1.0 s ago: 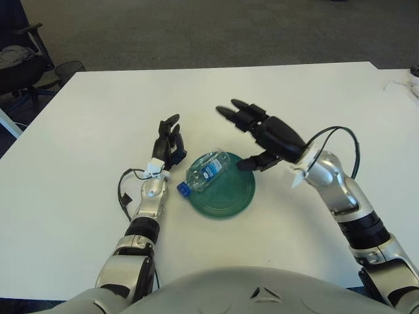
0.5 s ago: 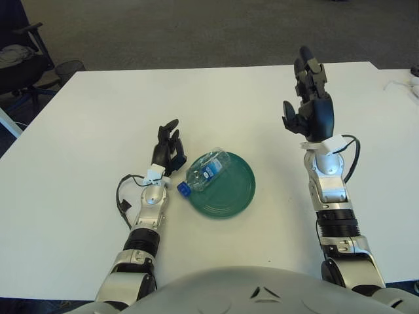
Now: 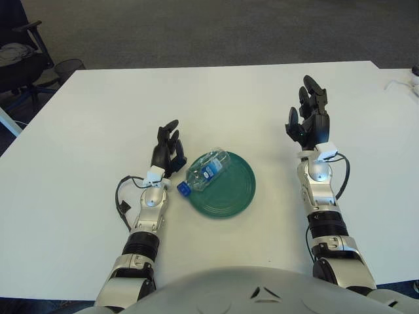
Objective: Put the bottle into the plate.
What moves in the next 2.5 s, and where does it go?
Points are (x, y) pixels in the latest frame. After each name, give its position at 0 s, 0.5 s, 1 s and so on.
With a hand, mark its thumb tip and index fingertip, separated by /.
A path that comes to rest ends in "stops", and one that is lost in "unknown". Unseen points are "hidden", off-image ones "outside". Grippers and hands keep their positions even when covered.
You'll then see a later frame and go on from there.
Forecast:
right robot hand: (293, 108)/(306, 77) (292, 123)/(302, 95) (291, 138)/(299, 113) (291, 151)/(297, 127) (289, 162)/(294, 136) (287, 167)/(293, 140)

